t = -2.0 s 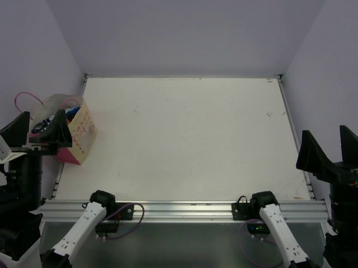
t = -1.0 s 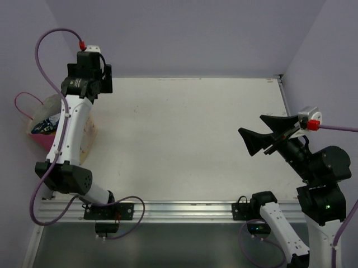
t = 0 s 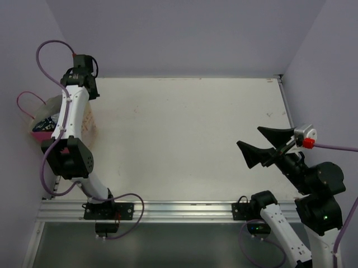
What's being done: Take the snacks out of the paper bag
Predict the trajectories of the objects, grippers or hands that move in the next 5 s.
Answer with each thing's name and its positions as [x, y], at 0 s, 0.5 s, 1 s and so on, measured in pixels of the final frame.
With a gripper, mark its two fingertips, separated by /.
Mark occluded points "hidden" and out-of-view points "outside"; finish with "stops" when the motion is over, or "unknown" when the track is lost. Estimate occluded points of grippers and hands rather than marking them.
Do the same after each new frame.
pink and cream paper bag: [66, 128] [92, 122] [140, 111] [154, 108] [154, 108] [154, 108] [154, 109] [157, 121] [156, 123] [158, 125] [165, 131]
crumpled dark blue snack bag: [55, 119] [90, 113] [138, 99] [153, 98] [153, 98] [153, 98] [153, 101] [159, 114] [157, 116] [170, 117] [220, 109]
yellow snack bar: hidden hidden hidden [149, 108] [149, 108] [149, 108] [150, 110] [160, 129] [159, 133] [159, 135] [167, 142]
orange snack bag: hidden hidden hidden hidden hidden hidden hidden [155, 105] [155, 108] [158, 116] [172, 122]
robot's left gripper: [88, 99]/[90, 99] [124, 100]/[124, 100] [171, 97]/[171, 97] [169, 84]/[188, 89] [118, 64]/[138, 70] [135, 79]/[144, 84] [142, 83]/[142, 83] [149, 100]/[149, 100] [151, 102]/[151, 102] [153, 107]/[153, 107] [165, 115]/[165, 115]
robot's right gripper: [238, 141]/[257, 127] [240, 140]/[260, 127] [242, 139]/[262, 127] [243, 139]/[264, 127] [238, 137]/[257, 125] [231, 136]/[249, 124] [222, 124]/[239, 111] [168, 114]/[183, 99] [154, 129]/[163, 120] [170, 119]/[170, 119] [226, 105]/[226, 105]

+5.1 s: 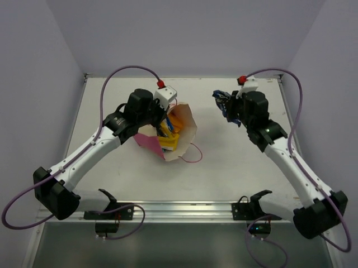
crumpled dark blue snack bag: [227, 108] [211, 122] stops
yellow snack bar: [168, 143] [170, 144] [170, 145] [175, 143] [201, 118] [232, 105] [246, 106] stops
small light blue snack packet: [169, 124] [171, 126] [171, 126] hidden [172, 126] [172, 126] [172, 126] [173, 126] [176, 125] [185, 123] [215, 96]
second yellow snack bar: [167, 130] [168, 132] [168, 132] [169, 131] [171, 132] stops
dark blue and white snack bag: [161, 133] [163, 134] [163, 134] [165, 136] stops
robot's right gripper: [226, 104]/[226, 104] [195, 115]/[208, 110] [170, 145]/[178, 135] [170, 147]/[170, 147] [222, 119]/[222, 119] [241, 94]/[242, 94] [203, 108]/[213, 106] [173, 131]/[180, 129] [171, 127]/[171, 127] [185, 124]/[185, 124] [229, 91]/[229, 91]

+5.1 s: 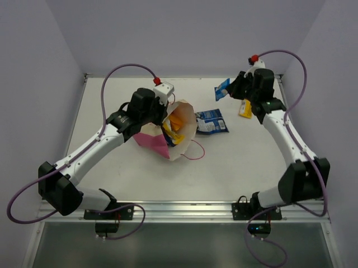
small light blue snack packet: [222, 90] [203, 104] stops
second yellow snack bar: [173, 133] [173, 134] [172, 132] [170, 129] [169, 128] [168, 127] [179, 123] [202, 119] [237, 125] hidden [238, 126]
dark blue and white snack bag: [167, 137] [168, 138] [167, 138] [165, 138] [165, 138] [166, 138] [164, 136] [162, 135] stops
orange snack bag: [175, 122] [176, 123] [175, 122] [173, 120] [173, 119] [172, 119] [170, 119] [168, 120] [167, 120] stops
robot's left gripper: [166, 114]/[166, 114] [167, 115]/[167, 115] [166, 115]/[166, 115] [165, 115]/[165, 115] [164, 115]/[164, 115] [164, 115]/[164, 115] [163, 115]/[163, 115] [159, 112]/[159, 112] stops
robot's right gripper: [226, 87]/[226, 87] [213, 92]/[222, 94] [179, 124]/[186, 120] [166, 141]/[173, 136] [167, 136]/[174, 131] [164, 134]/[171, 129] [169, 132]/[170, 131] [209, 113]/[210, 112] [234, 118]/[241, 121] [172, 126]/[180, 119] [158, 137]/[160, 134]

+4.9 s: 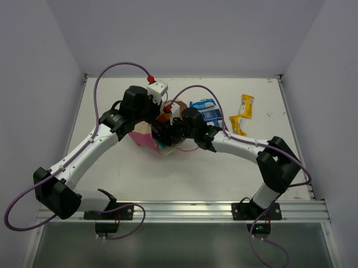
pink and cream paper bag: [161, 128] [158, 126] [158, 124] [160, 124] [163, 130] [163, 130] [159, 132] [157, 138] stops
dark blue and white snack bag: [160, 135] [160, 132] [179, 117] [225, 79] [219, 84] [227, 91] stops
orange snack bag: [165, 119] [165, 118] [163, 117] [165, 119] [168, 123] [168, 124] [166, 125] [161, 132] [161, 131] stops
robot's left gripper: [159, 113]/[159, 113] [157, 112]/[157, 112] [154, 110]/[154, 110] [156, 111]/[156, 111] [160, 117]/[160, 117] [160, 118]/[160, 118] [158, 121]/[158, 121] [159, 128]/[159, 128] [159, 126]/[159, 126] stops
robot's right gripper: [158, 139]/[162, 134] [161, 133]/[161, 133] [183, 120]/[183, 120] [224, 79]/[224, 79] [222, 77]/[223, 77] [203, 108]/[213, 106] [161, 143]/[167, 135] [156, 150]/[164, 142] [160, 146]/[161, 144] [161, 143]/[163, 141] [159, 141]/[163, 138]

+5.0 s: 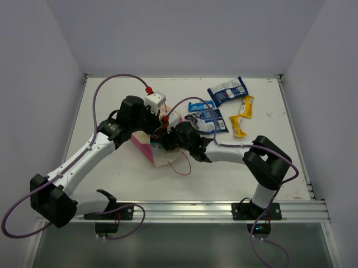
pink and cream paper bag: [157, 137] [153, 134] [150, 133] [149, 133] [149, 133] [149, 133] [151, 132] [145, 126] [143, 127] [143, 133] [139, 132]
purple snack packet: [156, 139] [154, 138] [155, 137] [156, 136] [156, 137] [156, 136] [177, 137] [213, 163] stops
teal snack packet: [155, 143] [153, 141] [154, 141] [154, 140] [154, 140] [154, 140] [152, 137] [145, 126] [146, 131] [147, 136] hidden
orange snack bag: [162, 129] [160, 127] [161, 126] [163, 125] [162, 126] [161, 125] [159, 123] [151, 118] [150, 122] [152, 127] hidden
robot's left gripper: [160, 125]/[160, 125] [158, 124]/[158, 124] [153, 121]/[153, 121] [154, 120]/[154, 120] [155, 122]/[155, 122] [155, 122]/[155, 122] [149, 119]/[149, 119] [144, 115]/[144, 115] [146, 116]/[146, 116] [149, 125]/[149, 125] [152, 124]/[152, 124]
robot's right gripper: [159, 141]/[163, 137] [156, 138]/[157, 137] [165, 138]/[165, 138] [169, 141]/[170, 140] [163, 143]/[170, 137] [164, 137]/[164, 137] [189, 129]/[189, 129] [216, 141]/[228, 141] [170, 131]/[181, 127] [149, 134]/[159, 137] [141, 136]/[151, 141]

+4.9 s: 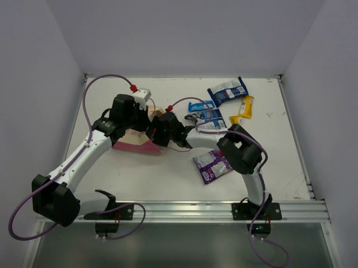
pink and cream paper bag: [139, 132] [139, 133] [137, 133] [127, 127] [128, 129] [132, 136] [132, 138] [131, 138] [132, 137] [124, 134] [130, 133]
teal snack packet: hidden hidden [171, 140] [184, 144] [184, 148] stops
orange snack bag: hidden hidden [145, 129] [137, 126] [134, 129] [139, 136] [141, 138] [140, 138] [147, 134] [171, 105] [168, 97]
robot's left gripper: [150, 124]/[150, 124] [153, 125]/[153, 125] [148, 124]/[148, 124] [134, 122]/[134, 122] [134, 121]/[134, 121] [135, 126]/[135, 126] [137, 128]/[137, 128] [135, 126]/[135, 126] [132, 127]/[132, 127] [127, 125]/[127, 125] [129, 119]/[129, 119]
robot's right gripper: [141, 136]/[152, 141] [143, 139]/[143, 139] [170, 134]/[170, 134] [192, 129]/[192, 129] [174, 133]/[183, 129] [146, 137]/[156, 126] [130, 142]/[141, 129] [132, 134]/[132, 134] [148, 138]/[148, 138] [175, 112]/[175, 112] [168, 99]/[171, 98]

